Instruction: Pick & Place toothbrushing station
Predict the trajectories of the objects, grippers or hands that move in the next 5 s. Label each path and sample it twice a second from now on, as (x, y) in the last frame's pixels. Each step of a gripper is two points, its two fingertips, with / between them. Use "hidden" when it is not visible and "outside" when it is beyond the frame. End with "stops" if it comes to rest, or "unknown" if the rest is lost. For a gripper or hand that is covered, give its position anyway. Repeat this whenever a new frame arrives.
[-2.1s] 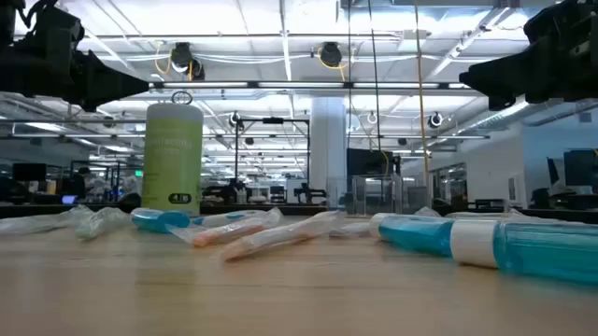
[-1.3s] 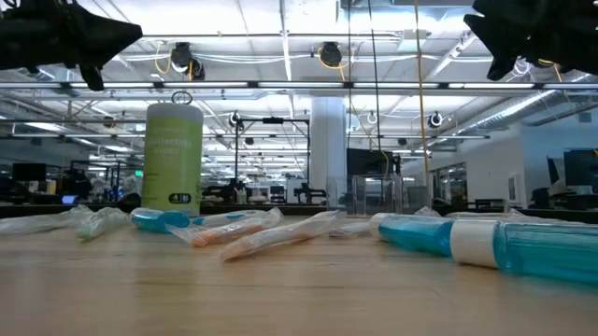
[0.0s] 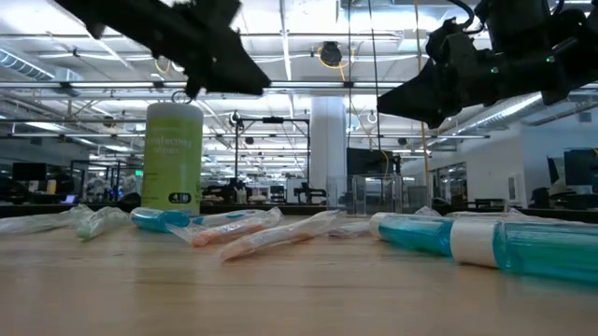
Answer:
wrapped blue toothbrush: (227, 219) (227, 219) (224, 220) (224, 219) (224, 220) (234, 210) (291, 141) (346, 126) (353, 132) (349, 139) (343, 156)
robot's left gripper: (265, 95)/(272, 88) (260, 179)/(270, 177) (249, 215)/(259, 215) (255, 186)/(265, 184) (239, 219)/(250, 219) (257, 211)/(258, 211) (314, 106)/(314, 106) (358, 89)/(358, 89) (356, 111)/(357, 111) (354, 108)/(354, 108) (350, 130)/(350, 130)
robot's right gripper: (378, 102)/(378, 109) (378, 103)/(378, 108) (378, 103)/(377, 108) (378, 103)/(377, 108) (379, 108)/(379, 113) (379, 110)/(379, 114) (379, 110)/(379, 115) (378, 113)/(379, 118) stops

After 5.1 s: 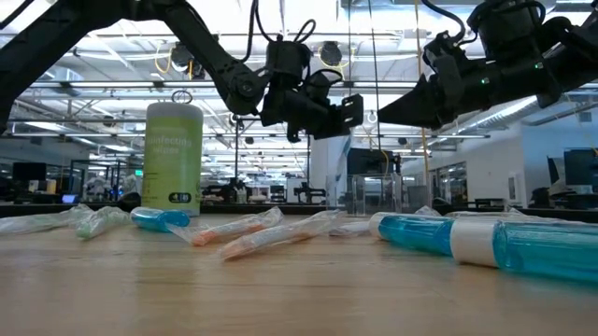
wrapped blue toothbrush: (342, 161) (353, 166) (346, 163) (340, 163) (335, 164) stops
small blue mouthwash bottle: (419, 233) (419, 233) (419, 233) (419, 233) (419, 233) (419, 233) (419, 233) (419, 233) (419, 233) (421, 224) (425, 207)
robot's left gripper: (350, 127)/(351, 127) (357, 149)/(358, 149) (343, 154)/(351, 154) (303, 98)/(312, 97) (261, 79)/(268, 76) (240, 61)/(244, 55) (246, 60)/(252, 53) stops
robot's right gripper: (378, 115)/(379, 119) (378, 115)/(379, 119) (383, 132)/(385, 136) (386, 137)/(387, 142) (387, 140)/(387, 145) (383, 139)/(382, 146) (331, 32)/(328, 42) (385, 177)/(388, 183) (379, 197)/(401, 211) (380, 235)/(397, 243) (383, 233)/(392, 238)

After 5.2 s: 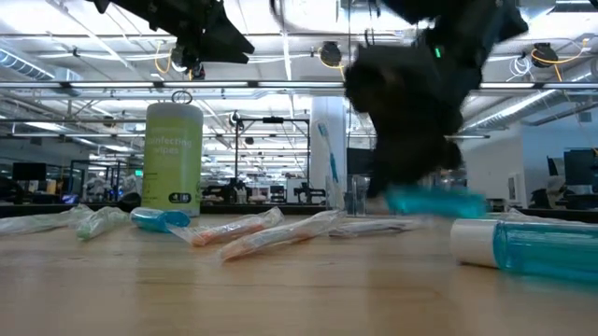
wrapped blue toothbrush: (332, 165) (332, 165) (332, 165) (342, 165) (347, 167) (351, 172) (355, 175) stops
small blue mouthwash bottle: (426, 201) (362, 100) (349, 133) (372, 159) (387, 176) (386, 186) (387, 191) stops
clear plastic organizer: (364, 195) (364, 195) (364, 195) (378, 195) (387, 195) stops
robot's right gripper: (366, 183)/(373, 190) (343, 87)/(350, 87) (340, 118)/(346, 119) (361, 149)/(367, 149) (370, 160)/(377, 159) (374, 167)/(380, 166) (373, 166)/(381, 165) (366, 139)/(377, 139) (386, 145)/(394, 158) (409, 185)/(423, 203) (422, 202)/(440, 219)

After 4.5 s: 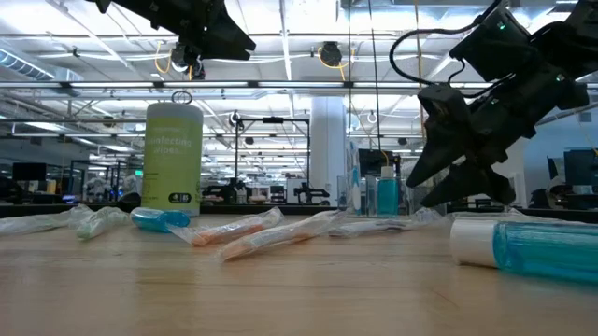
wrapped black and white toothbrush: (384, 225) (384, 225) (385, 225) (371, 224) (369, 225) (364, 222) (361, 219) (360, 212) (358, 120) (404, 104) (433, 122)
robot's left gripper: (251, 57)/(255, 48) (251, 57)/(255, 48) (252, 53)/(257, 45) (253, 51)/(258, 42) (253, 50)/(258, 42) (255, 46)/(259, 37) stops
robot's right gripper: (409, 185)/(423, 203) (422, 202)/(440, 219) (416, 207)/(434, 223) (406, 207)/(415, 218) (396, 183)/(402, 196) (380, 205)/(389, 214) (387, 219)/(393, 225) (377, 205)/(377, 205) (365, 109)/(365, 109) (417, 64)/(417, 64) (435, 70)/(435, 69)

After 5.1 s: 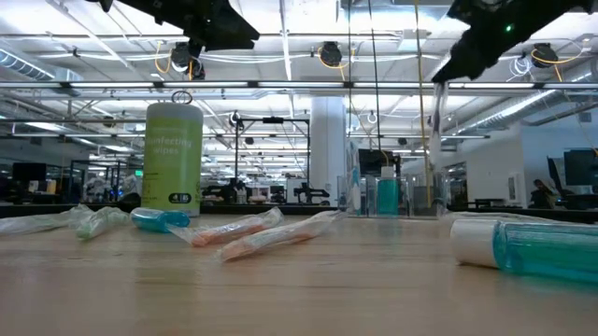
wrapped black and white toothbrush: (437, 126) (427, 132) (421, 136) (421, 137) (425, 142) (426, 158) (419, 174) stops
robot's left gripper: (255, 45)/(259, 37) (255, 46)/(259, 38) (255, 47)/(259, 38) (255, 46)/(259, 38) (255, 47)/(259, 38) (255, 47)/(259, 38) (255, 47)/(259, 39) (263, 80)/(269, 72) (173, 145)/(184, 137) (64, 206)/(88, 205) (43, 223)/(68, 224)
robot's right gripper: (435, 82)/(435, 82) (409, 81)/(409, 81) (415, 86)/(415, 86) (415, 79)/(415, 79) (421, 93)/(421, 93) (420, 109)/(422, 106) (408, 110)/(414, 109) (405, 121)/(408, 127) (395, 78)/(397, 84) (395, 64)/(397, 71) (395, 65)/(397, 72)

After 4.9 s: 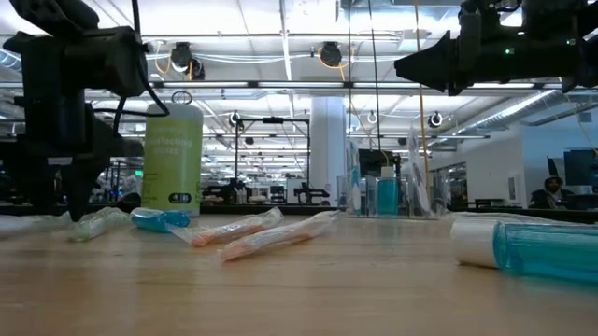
wrapped green toothbrush: (32, 223) (29, 222) (52, 215) (169, 139) (278, 89) (344, 106) (357, 141) (352, 160) (349, 169) stops
robot's left gripper: (42, 220)/(69, 220) (57, 228)/(66, 228) (73, 221)/(75, 221) (199, 117)/(202, 116) (293, 19)/(296, 17) (345, 66)/(348, 64) (355, 112)/(357, 111) (349, 134)/(352, 134) (339, 139)/(352, 138) (310, 93)/(323, 91) (285, 54)/(284, 43)
robot's right gripper: (395, 65)/(397, 72) (395, 65)/(397, 72) (395, 65)/(397, 72) (395, 64)/(397, 71) (395, 68)/(397, 76) (395, 73)/(397, 79) (395, 76)/(397, 81) (395, 75)/(397, 81) (395, 76)/(397, 81) stops

